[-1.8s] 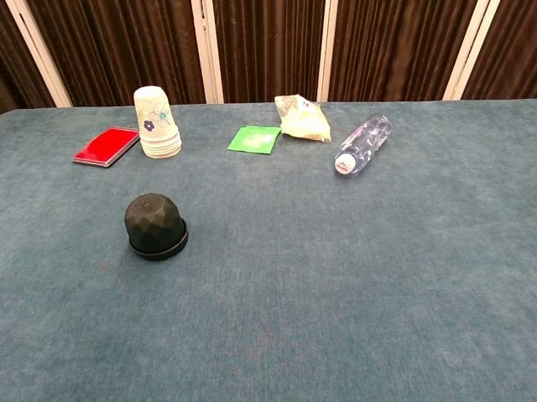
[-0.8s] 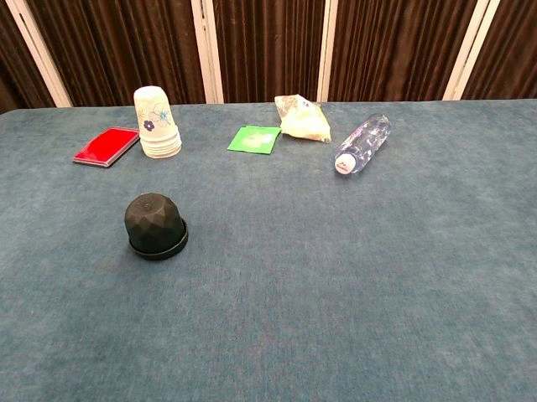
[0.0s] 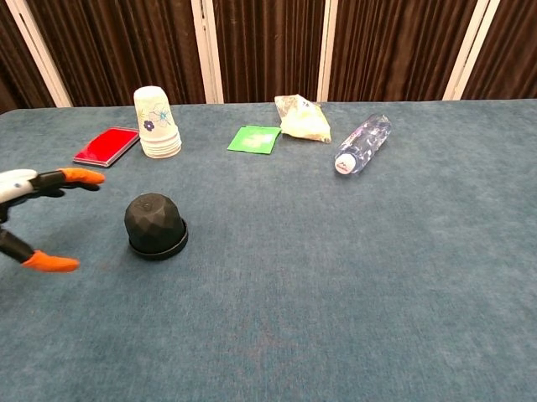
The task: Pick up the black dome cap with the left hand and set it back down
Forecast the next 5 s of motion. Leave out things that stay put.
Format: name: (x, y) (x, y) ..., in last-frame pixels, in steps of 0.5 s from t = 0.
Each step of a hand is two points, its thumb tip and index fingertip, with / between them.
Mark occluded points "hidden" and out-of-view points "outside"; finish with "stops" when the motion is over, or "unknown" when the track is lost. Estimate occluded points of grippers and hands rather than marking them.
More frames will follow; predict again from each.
black faceted dome cap: (154, 224) (154, 224) (155, 224) (155, 224) (154, 225) (154, 219) (150, 185) (113, 154) (107, 152) (107, 147) (99, 150)
round black base tray: (159, 237) (159, 237) (159, 237) (159, 238) (157, 239) (158, 233) (157, 199) (119, 162) (117, 166) (126, 173) (117, 173)
left robot hand: (79, 265)/(105, 178) (128, 261)/(141, 179) (148, 265)/(160, 183) (161, 266)/(171, 185) (160, 265)/(168, 187) (161, 259)/(167, 186) (158, 229)/(163, 157) (112, 195)/(140, 127) (107, 200)/(143, 131) (105, 178)/(144, 142) (96, 198)/(136, 138)

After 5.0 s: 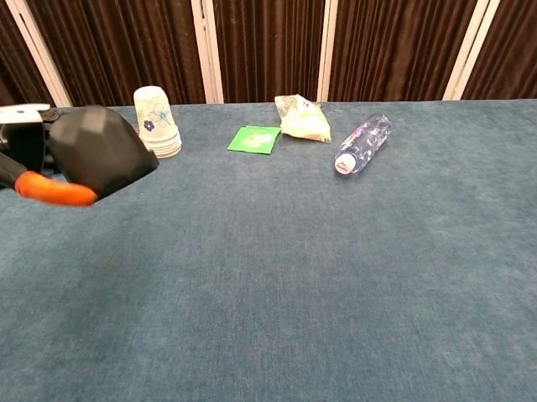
black faceted dome cap: (99, 150) (83, 161) (110, 172) (90, 139) (86, 193) (87, 202) (97, 214) (114, 225) (118, 229) (102, 240) (102, 240)
round black base tray: (117, 173) (87, 168) (125, 193) (109, 164) (91, 205) (92, 214) (101, 226) (116, 240) (118, 244) (107, 254) (107, 254)
left robot hand: (96, 198)/(136, 138) (76, 201)/(117, 137) (105, 222)/(154, 161) (85, 168)/(126, 138) (77, 238)/(122, 173) (82, 245)/(118, 183) (94, 255)/(124, 195) (110, 266)/(142, 204) (113, 270)/(153, 200) (102, 279)/(145, 205) (90, 276)/(137, 196)

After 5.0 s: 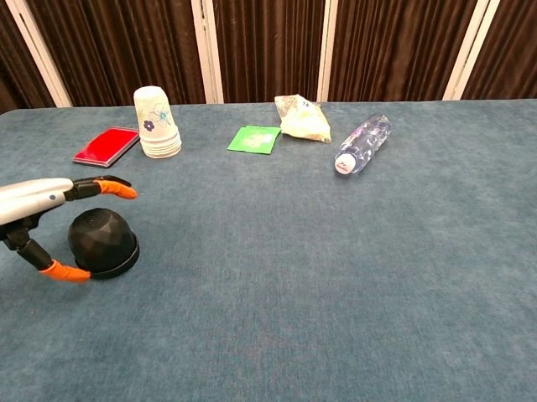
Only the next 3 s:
black faceted dome cap: (102, 240) (104, 237) (108, 232) (123, 224) (167, 239) (184, 245) (184, 245)
left robot hand: (90, 276)/(137, 196) (95, 265)/(137, 195) (101, 256)/(139, 193) (115, 249)/(151, 187) (159, 268)/(194, 204) (176, 258)/(212, 178) outside

